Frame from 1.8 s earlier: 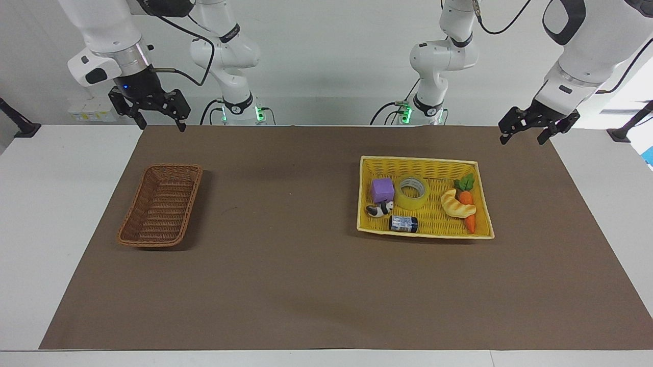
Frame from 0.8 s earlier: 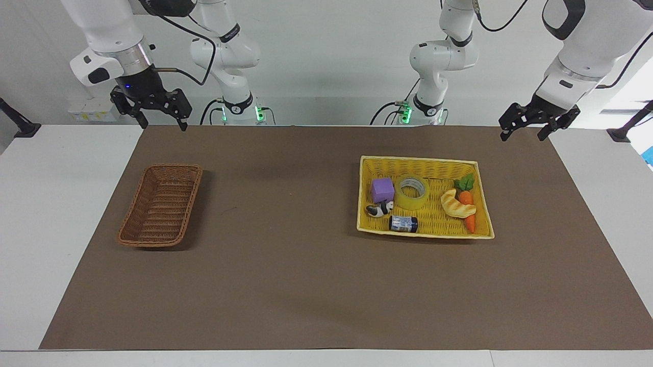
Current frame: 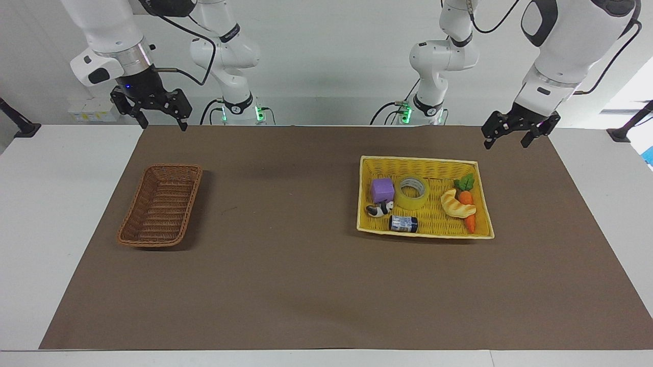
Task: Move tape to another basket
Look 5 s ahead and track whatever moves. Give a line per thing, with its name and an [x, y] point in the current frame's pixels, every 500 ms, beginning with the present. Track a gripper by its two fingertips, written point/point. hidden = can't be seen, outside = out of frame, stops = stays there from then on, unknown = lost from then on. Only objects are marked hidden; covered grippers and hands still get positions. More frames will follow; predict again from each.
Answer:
yellow tape roll: [412, 192] [412, 192] [412, 192] [412, 192] [410, 191] [414, 186] [437, 172] [435, 160] [375, 157] [312, 154] [296, 151]
robot's left gripper: [490, 146]/[524, 144] [466, 161]/[498, 157] [441, 177]/[469, 171] [411, 191]/[435, 183] [413, 190]/[425, 186] [420, 184]/[426, 182] [444, 171]/[451, 169] [455, 160]/[461, 158] [387, 160]/[393, 160] [324, 160]/[330, 161] [304, 152]/[310, 152]
robot's right gripper: [147, 126]/[183, 128] [147, 126]/[184, 128] [147, 126]/[184, 128] [147, 126]/[184, 128] [147, 125]/[183, 128] [147, 125]/[183, 127] [158, 125]/[193, 126] [204, 133]/[239, 128] [247, 140]/[277, 133] [269, 148]/[296, 139] [263, 151]/[289, 140]

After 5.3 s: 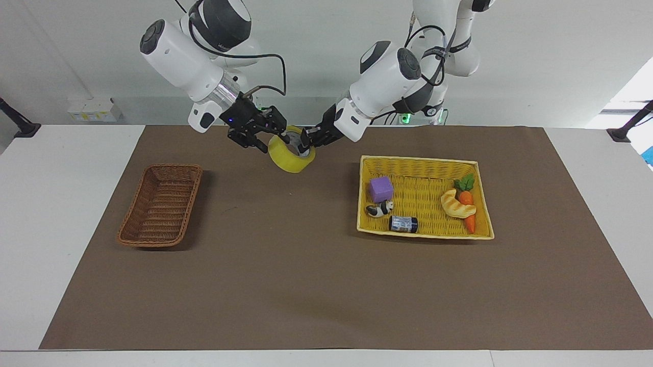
yellow tape roll: [291, 150] [288, 153] [279, 156] [242, 161] [182, 172] [163, 197] [159, 204] [162, 205] [161, 206] [158, 211] [158, 211]
robot's left gripper: [300, 150]/[306, 150] [295, 151]/[305, 150] [319, 152]/[336, 148] [393, 173]/[409, 165] [444, 177]/[470, 172] [497, 167]/[531, 168] [502, 153]/[538, 154] stops
robot's right gripper: [267, 150]/[288, 141] [270, 149]/[285, 143] [265, 151]/[280, 146] [226, 156]/[240, 151] [166, 164]/[178, 160] [149, 196]/[159, 193] [147, 200]/[157, 197] [151, 201]/[161, 198] [147, 200]/[163, 196] [122, 202]/[150, 196] [141, 191]/[174, 192]

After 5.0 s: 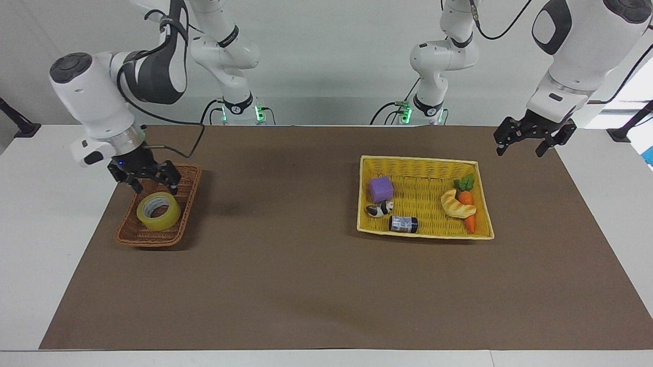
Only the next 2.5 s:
robot's right gripper: [141, 191]/[174, 192] [187, 163]/[219, 169] [154, 115]/[189, 122] [159, 115]/[193, 122] [163, 113]/[198, 118] [165, 114]/[201, 117]

